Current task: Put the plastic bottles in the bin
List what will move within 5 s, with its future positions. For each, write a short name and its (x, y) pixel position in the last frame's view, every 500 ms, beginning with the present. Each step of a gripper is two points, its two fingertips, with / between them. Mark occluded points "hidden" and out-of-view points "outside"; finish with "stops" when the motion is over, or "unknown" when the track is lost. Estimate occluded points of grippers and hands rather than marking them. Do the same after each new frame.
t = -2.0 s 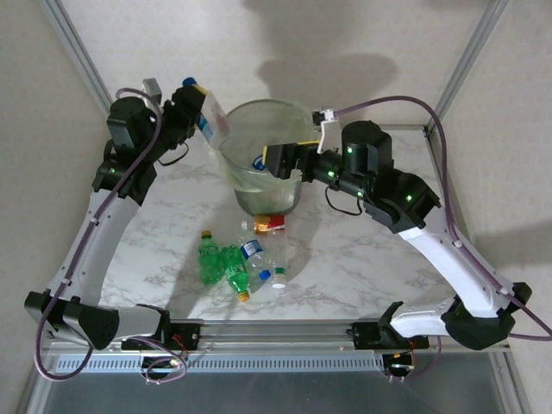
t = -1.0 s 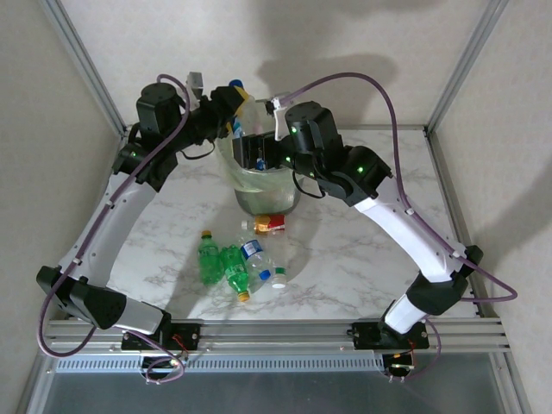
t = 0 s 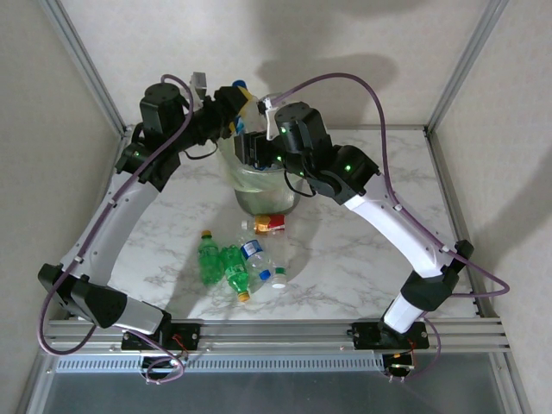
clear bottle with light blue label: (250, 122) (251, 121) (273, 118) (294, 121) (283, 144) (279, 160) stops
green bottle with yellow cap: (210, 260) (210, 260) (210, 260) (210, 260) (210, 260) (210, 260) (210, 260) (209, 260) (209, 260) (209, 260) (205, 235)
robot's left gripper: (246, 111)/(251, 97) (243, 109)/(253, 83) (222, 105)/(235, 80) (173, 116)/(194, 91) (153, 175)/(177, 151) (167, 226)/(191, 204) (189, 247)/(208, 230) (195, 256)/(217, 241) (197, 260)/(218, 247) (199, 257)/(215, 248) (195, 240)/(211, 230)
robot's right gripper: (239, 140)/(260, 135) (242, 137)/(263, 132) (265, 131)/(285, 130) (290, 132)/(309, 135) (280, 127)/(302, 129) (282, 118)/(312, 121) (281, 124)/(311, 126) (277, 147)/(307, 147) (283, 147)/(313, 148) stops

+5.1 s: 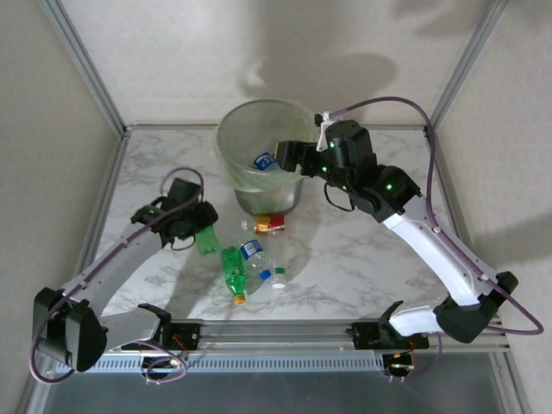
green bottle with yellow cap: (204, 229) (214, 174) (222, 127) (228, 117) (232, 119) (236, 116) (248, 110) (262, 108) (262, 118) (262, 128) (262, 135)
robot's left gripper: (193, 225)/(209, 215) (186, 143)/(201, 130) (221, 117)/(230, 104) (231, 114)/(236, 101) (233, 113)/(237, 99) (233, 113)/(237, 98) (221, 115)/(233, 93) (188, 120)/(206, 99) (181, 138)/(201, 117) (181, 167)/(200, 149) (183, 202)/(199, 185)
robot's right gripper: (281, 148)/(311, 149) (256, 154)/(285, 152) (235, 152)/(260, 147) (219, 150)/(242, 145) (223, 148)/(241, 144) (225, 147)/(241, 143) (236, 140)/(254, 139) (248, 132)/(266, 135) (235, 135)/(263, 141) (247, 143)/(276, 144) (250, 184)/(279, 176)

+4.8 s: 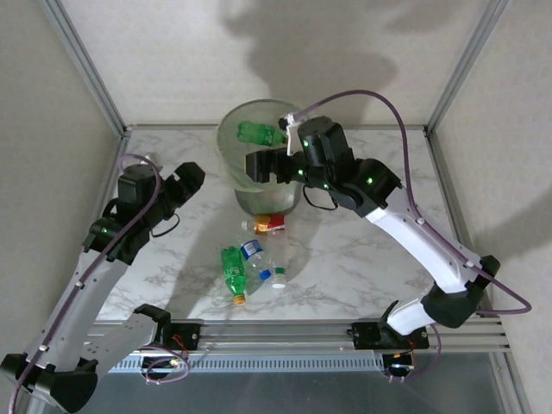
clear square bottle with white cap: (278, 258) (278, 258) (278, 258) (278, 258) (278, 258) (278, 259) (282, 259) (289, 251) (287, 215) (282, 186) (274, 185)
robot's left gripper: (181, 186)/(198, 169) (189, 223)/(205, 206) (195, 231)/(212, 215) (196, 226)/(213, 210) (196, 225)/(213, 209) (196, 222)/(213, 205) (197, 216)/(214, 200) (201, 198)/(219, 181) (235, 161)/(248, 149) (249, 154)/(257, 146) (260, 150)/(263, 144)
robot's right gripper: (249, 160)/(279, 155) (262, 217)/(290, 209) (274, 243)/(303, 240) (270, 250)/(298, 248) (267, 249)/(293, 248) (272, 251)/(293, 251) (274, 253)/(293, 252) (279, 247)/(296, 246) (276, 201)/(290, 200) (276, 178)/(282, 177) (270, 179)/(272, 178)

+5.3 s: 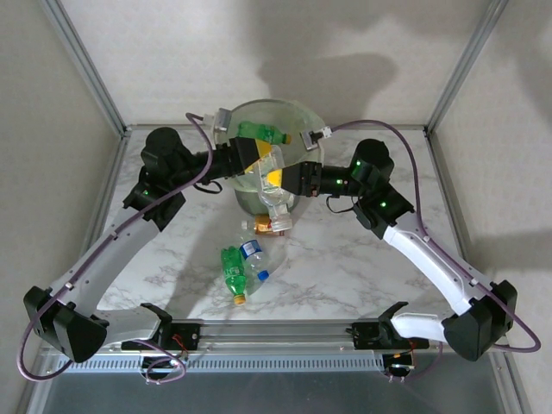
clear square bottle with white cap: (273, 184) (273, 181) (270, 174) (265, 159) (261, 116) (277, 119) (279, 139) (282, 147) stops
robot's left gripper: (268, 154)/(271, 148) (274, 148)/(272, 144) (281, 147)/(278, 144) (276, 139)/(275, 136) (246, 89)/(253, 78) (260, 94)/(274, 82) (269, 116)/(290, 105) (266, 113)/(292, 103) (152, 132)/(176, 113) (192, 231)/(213, 218) (212, 248)/(234, 237)
robot's right gripper: (268, 178)/(269, 177) (269, 174)/(268, 173) (269, 174)/(267, 173) (272, 169)/(278, 170) (330, 143)/(352, 154) (342, 151)/(365, 164) (348, 154)/(371, 169) (348, 155)/(370, 169) (336, 163)/(358, 177) (319, 176)/(343, 187) (317, 178)/(341, 189)

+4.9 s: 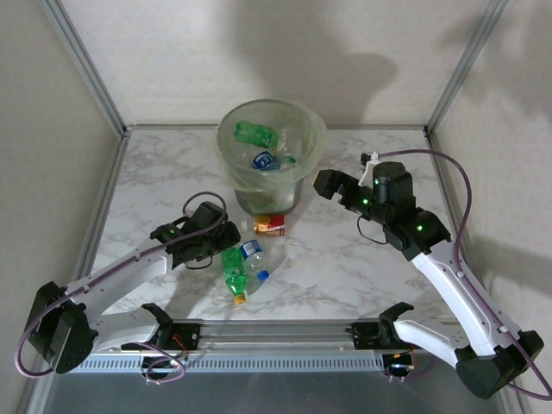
green bottle with yellow cap: (234, 273) (234, 273) (234, 274) (232, 274) (236, 257) (261, 174) (275, 137) (283, 129) (284, 126) (284, 123) (280, 131)
robot's left gripper: (211, 246)/(233, 234) (218, 253)/(240, 243) (217, 262)/(238, 253) (221, 262)/(238, 256) (223, 251)/(239, 244) (252, 156)/(266, 145) (271, 109)/(279, 96) (281, 104)/(285, 91) (280, 105)/(283, 92) (276, 109)/(283, 90) (204, 100)/(220, 77)
robot's right gripper: (317, 178)/(341, 189) (319, 178)/(343, 188) (321, 178)/(345, 188) (321, 178)/(345, 188) (321, 177)/(345, 188) (314, 154)/(339, 161) (295, 153)/(311, 153) (289, 153)/(300, 154) (288, 152)/(295, 152) (290, 151)/(294, 152) (287, 134)/(295, 133)

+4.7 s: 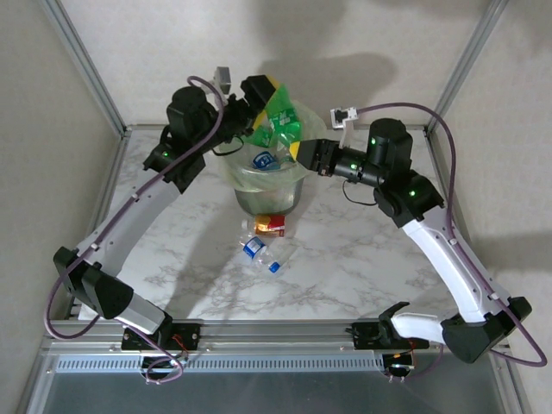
green bottle with yellow cap: (284, 122) (277, 137) (271, 152) (268, 158) stops
clear bottle with dark blue label: (258, 252) (258, 252) (258, 252) (258, 252) (258, 252) (258, 252) (258, 252) (257, 252) (254, 245) (249, 234) (243, 223)
robot's left gripper: (266, 107)/(277, 85) (181, 115)/(200, 95) (186, 162)/(207, 141) (191, 177)/(209, 158) (206, 228)/(220, 211) (211, 233)/(226, 215) (201, 231)/(215, 212) (198, 232)/(213, 212) (197, 232)/(211, 212) (196, 232)/(210, 212) (209, 192)/(224, 172)
robot's right gripper: (292, 148)/(297, 148) (275, 141)/(284, 138) (260, 160)/(281, 149) (264, 155)/(289, 145) (280, 191)/(305, 184) (272, 264)/(293, 254) (257, 262)/(280, 249) (253, 261)/(274, 249) (253, 263)/(268, 253) (250, 263)/(263, 255) (241, 235)/(255, 226)

